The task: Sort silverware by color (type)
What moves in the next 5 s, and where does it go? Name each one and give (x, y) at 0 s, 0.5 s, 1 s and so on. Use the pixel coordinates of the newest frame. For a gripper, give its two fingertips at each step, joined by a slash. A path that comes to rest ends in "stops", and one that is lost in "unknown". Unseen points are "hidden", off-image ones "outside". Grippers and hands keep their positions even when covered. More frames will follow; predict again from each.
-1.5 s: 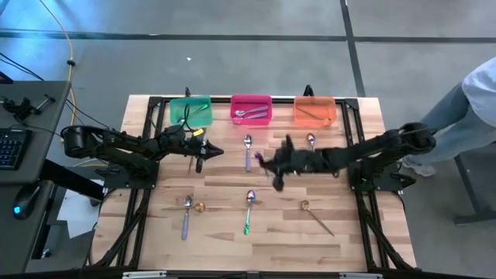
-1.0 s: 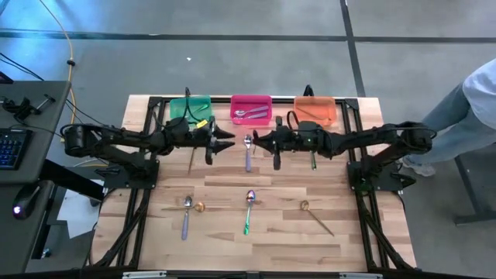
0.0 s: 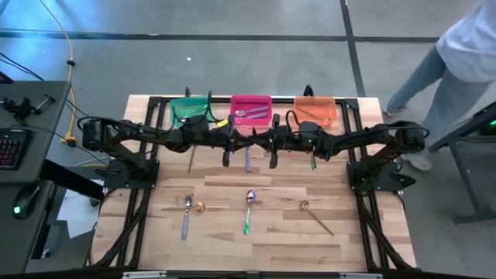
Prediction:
iridescent spoon: (253, 138) (233, 127) (214, 115) (198, 108) (195, 114) stops
robot's left gripper: (254, 142)/(254, 143) (252, 136)/(252, 137) (226, 122)/(226, 122) (194, 111)/(194, 111) (189, 112)/(191, 114) (194, 114)/(194, 115) (199, 159)/(199, 159) (184, 187)/(185, 192) (173, 201)/(175, 207) (176, 206)/(178, 213) (177, 206)/(177, 208)
robot's right gripper: (249, 138)/(249, 138) (249, 134)/(251, 128) (252, 133)/(253, 129) (253, 133)/(253, 133) (252, 135)/(252, 135) (254, 137)/(254, 137) (257, 140)/(257, 140) stops

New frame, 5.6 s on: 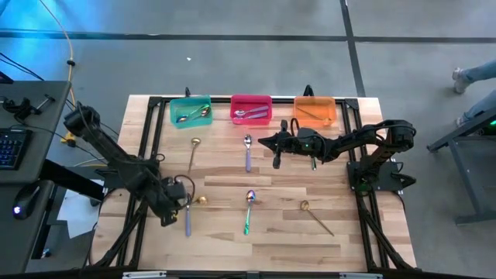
gold spoon: (190, 205) (210, 175) (220, 149) (223, 141) (225, 141) (230, 137) hidden (313, 109) (313, 111) stops
robot's left gripper: (181, 207)/(181, 207) (209, 186)/(209, 186) (221, 152)/(221, 152) (224, 150)/(224, 150) (225, 150)/(225, 150) (225, 145)/(225, 148) (225, 147)/(225, 147) stops
robot's right gripper: (258, 141)/(258, 141) (258, 141)/(258, 141) (248, 142)/(249, 142) (224, 145)/(226, 138) (218, 143)/(218, 142) (223, 139)/(223, 138) (266, 120)/(266, 120) (301, 109)/(301, 109) (310, 110)/(310, 110) (313, 112)/(313, 112) (315, 112)/(316, 110)

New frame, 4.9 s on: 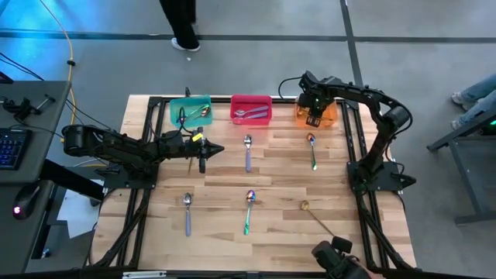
spoon with lavender handle: (248, 153) (248, 153) (248, 153) (248, 153) (248, 153) (248, 153) (248, 153) (249, 153) (251, 153) (255, 152) (263, 153)
robot's left gripper: (224, 149)/(224, 149) (224, 148)/(224, 148) (224, 150)/(224, 150) (223, 148)/(223, 148) (223, 147)/(223, 147) (222, 149)/(222, 149) (220, 141)/(220, 141) (215, 134)/(215, 134) (213, 135)/(213, 135) (211, 137)/(211, 137) (209, 139)/(209, 139)
robot's right gripper: (314, 115)/(315, 112) (300, 104)/(300, 104) (282, 124)/(282, 124) (279, 148)/(279, 148) (298, 178)/(300, 175) (297, 170)/(303, 167) (265, 153)/(266, 151) (244, 148)/(251, 145) (250, 151)/(254, 149) (253, 152)/(253, 151) (247, 120)/(247, 120)

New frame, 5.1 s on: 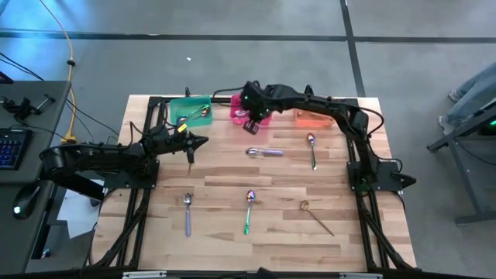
spoon with lavender handle: (264, 153) (264, 153) (264, 153) (264, 153) (262, 153) (254, 137) (244, 131) (242, 135) stops
robot's right gripper: (251, 119)/(251, 119) (258, 145)/(259, 140) (261, 154)/(262, 147) (258, 154)/(259, 152) (258, 153)/(258, 153) (249, 138)/(249, 138) (248, 104)/(248, 104) (237, 135)/(238, 131) (239, 136)/(242, 132) (237, 135)/(240, 131) (244, 139)/(246, 136)

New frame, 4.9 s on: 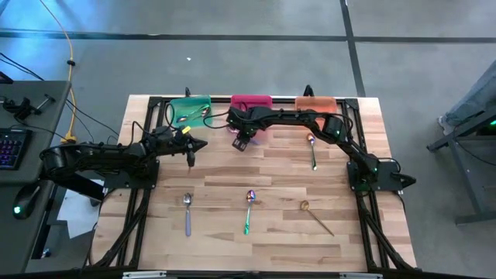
spoon with lavender handle: (243, 136) (244, 144) (247, 155) (247, 155) (248, 150) (251, 133) (252, 106) (250, 111) (250, 112) hidden (250, 112)
robot's right gripper: (243, 138)/(245, 134) (248, 148)/(248, 147) (249, 157)/(250, 153) (241, 155)/(242, 150) (243, 156)/(244, 156) (244, 132)/(244, 132) (249, 107)/(249, 107) (247, 109)/(248, 107) (242, 109)/(242, 109) (219, 133)/(219, 133) (237, 142)/(237, 142)

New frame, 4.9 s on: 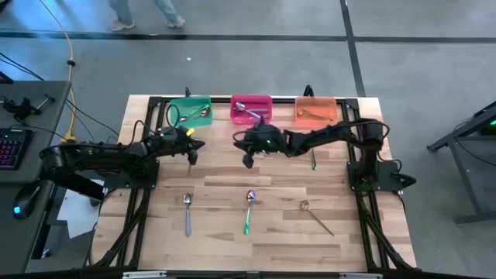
gold spoon: (193, 153) (193, 153) (196, 153) (199, 153) (204, 149) (209, 141) (215, 133) (217, 130) stops
robot's left gripper: (205, 143)/(205, 143) (194, 146)/(197, 147) (193, 148)/(197, 150) (199, 150)/(200, 151) (209, 135)/(210, 135) (216, 121)/(216, 121) (219, 126)/(219, 126) (220, 127)/(220, 127) (222, 129)/(222, 129) stops
robot's right gripper: (233, 143)/(233, 143) (246, 144)/(246, 144) (247, 144)/(247, 144) (247, 144)/(247, 144) (247, 143)/(247, 143) (241, 141)/(241, 140) (220, 139)/(221, 133) (217, 133)/(218, 130) stops

